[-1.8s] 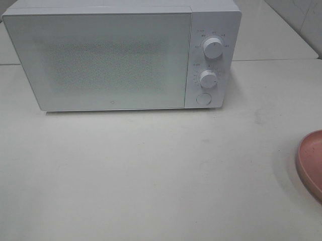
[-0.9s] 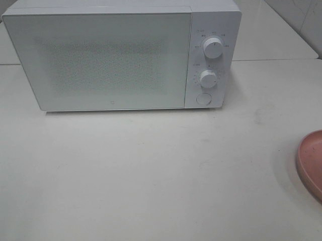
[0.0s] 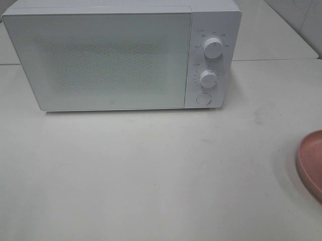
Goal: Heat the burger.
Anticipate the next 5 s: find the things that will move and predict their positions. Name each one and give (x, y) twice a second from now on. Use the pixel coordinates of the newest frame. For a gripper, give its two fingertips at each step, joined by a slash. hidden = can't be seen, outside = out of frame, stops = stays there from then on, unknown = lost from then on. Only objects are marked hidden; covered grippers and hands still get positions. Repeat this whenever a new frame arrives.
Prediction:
black robot gripper: outside outside (307, 26)/(311, 26) (294, 36)/(298, 36) (268, 56)/(272, 56) (243, 70)/(248, 70) (232, 89)/(236, 89) (213, 99)/(217, 99) (210, 98)/(214, 98) (208, 97)/(212, 97) (211, 97)/(214, 100)

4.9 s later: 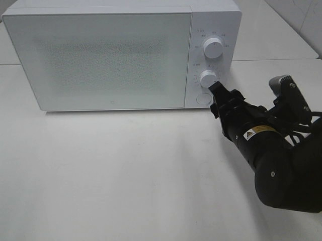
white microwave door: (103, 61) (103, 61) (103, 61) (103, 61) (103, 61) (103, 61) (103, 61) (96, 73) (75, 99) (56, 110) (52, 112)
black robot gripper: (211, 97)/(214, 99) (211, 98)/(212, 101) (210, 100)/(211, 103) (209, 101)/(210, 105) (205, 98)/(205, 101) (204, 97)/(204, 101) (202, 96)/(203, 99) (202, 95)/(202, 99) (201, 94)/(202, 98) (202, 94)/(202, 97) (205, 93)/(205, 96)

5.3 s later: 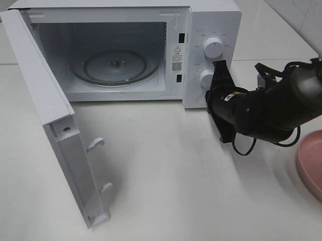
black robot gripper: (208, 93)/(209, 97) (190, 110)/(193, 113) (209, 132)/(213, 134) (235, 154)/(247, 151) (265, 168)/(295, 159) (279, 157)/(317, 151) (277, 164)/(321, 159) (274, 174)/(319, 168) (289, 173)/(314, 169) (301, 173)/(312, 170) (310, 179)/(318, 173)

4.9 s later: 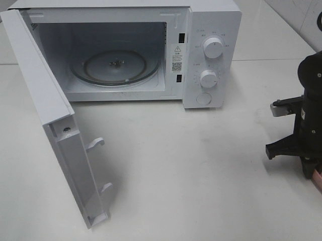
pink plate: (321, 168) (321, 166) hidden hidden hidden (305, 137) (276, 128) (240, 125) (218, 122) (201, 118) (192, 120)
burger: hidden hidden hidden hidden hidden (321, 116) (295, 105) (250, 101) (222, 95) (200, 88) (187, 90)
black robot gripper: (308, 178)/(317, 173) (316, 181)/(321, 175) (321, 183)/(321, 176) (321, 184)/(321, 178) (321, 184)/(321, 176) (302, 176)/(305, 169) (282, 167)/(284, 160) (260, 161)/(262, 154) (246, 153)/(248, 146) (234, 145)/(236, 137) (232, 143)/(234, 136)

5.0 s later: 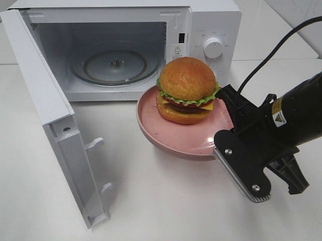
pink plate: (192, 120) (184, 115) (160, 112) (136, 106) (123, 97) (114, 87) (111, 81) (112, 77) (115, 73) (118, 68) (120, 67)
burger: (187, 90) (179, 87) (157, 84) (134, 80) (122, 72) (113, 63) (111, 59) (111, 57) (113, 53) (116, 49) (120, 47)
black robot gripper: (232, 143)/(234, 136) (225, 136)/(227, 129) (200, 131)/(202, 124) (171, 124)/(173, 117) (155, 112)/(157, 106) (143, 100)/(145, 95) (136, 94)/(138, 88) (134, 90)/(136, 85) (134, 86)/(136, 81) (135, 82)/(137, 77) (135, 83)/(138, 75)

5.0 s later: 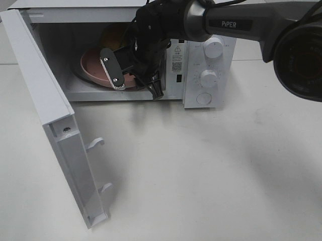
black robot gripper: (135, 83)/(138, 75) (146, 95)/(144, 71) (158, 107)/(153, 70) (174, 111)/(171, 80) (194, 115)/(195, 95) (229, 128)/(230, 112) outside outside outside outside outside

